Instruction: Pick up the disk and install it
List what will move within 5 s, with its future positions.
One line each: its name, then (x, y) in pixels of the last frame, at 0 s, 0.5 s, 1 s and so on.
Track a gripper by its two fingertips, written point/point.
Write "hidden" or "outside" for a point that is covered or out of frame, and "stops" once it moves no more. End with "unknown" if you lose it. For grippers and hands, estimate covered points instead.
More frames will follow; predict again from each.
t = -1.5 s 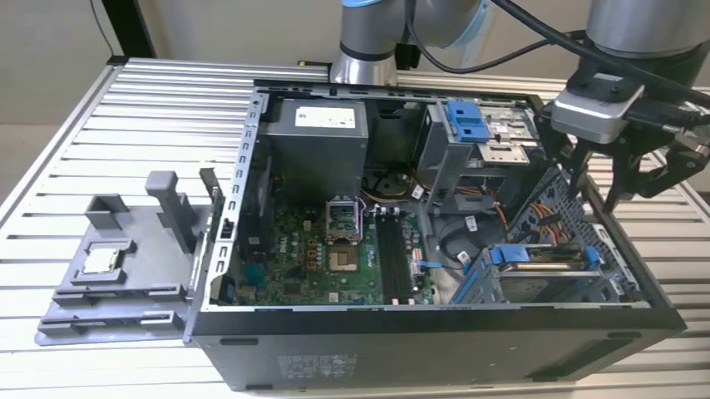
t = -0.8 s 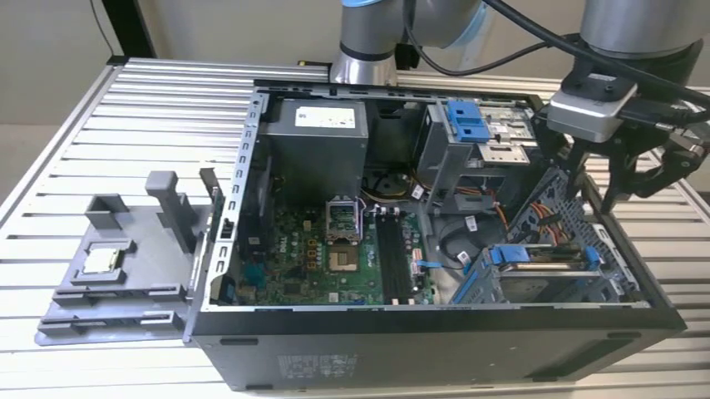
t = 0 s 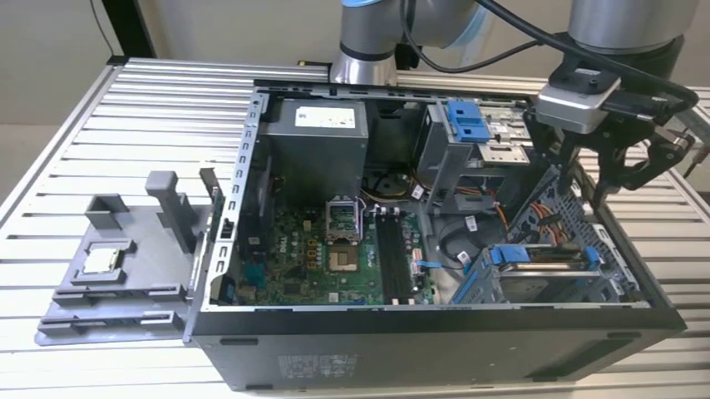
gripper: (549, 171)/(633, 200) (548, 170)/(632, 198) (547, 170)/(631, 198) (547, 170)/(631, 198) (548, 170)/(632, 198) (548, 169)/(632, 197) (548, 168)/(632, 196) (549, 168)/(632, 196) (586, 189)/(586, 189) stops

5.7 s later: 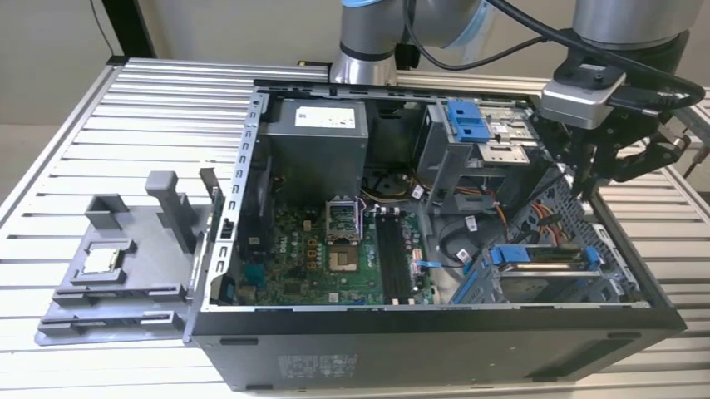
gripper: (591, 192)/(591, 192) (592, 193)/(592, 193) (592, 194)/(592, 194) (592, 194)/(592, 194) (594, 197)/(594, 197) (599, 203)/(599, 203) (603, 211)/(603, 211) (607, 217)/(607, 217) stops

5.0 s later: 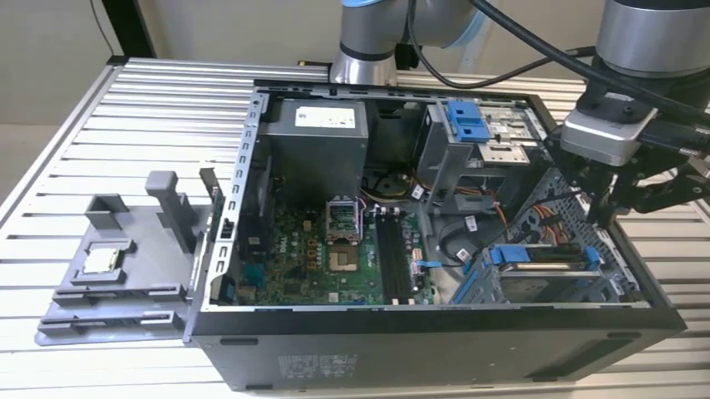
gripper: (608, 218)/(608, 218) (609, 222)/(609, 222) (609, 224)/(609, 224) (606, 225)/(606, 225) (597, 227)/(597, 227) (586, 228)/(586, 228) (576, 230)/(576, 230) (565, 232)/(565, 232) (556, 234)/(556, 234) stops

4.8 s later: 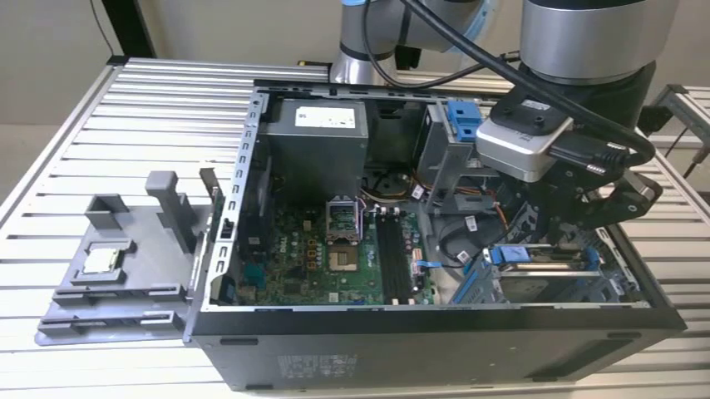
gripper: (555, 234)/(555, 234) (554, 234)/(554, 234) (550, 234)/(550, 234) (547, 236)/(547, 236) (547, 237)/(547, 237) (545, 234)/(545, 234) (545, 236)/(545, 236) (544, 234)/(544, 234) (543, 233)/(543, 233) (542, 231)/(542, 231) (538, 224)/(538, 224)

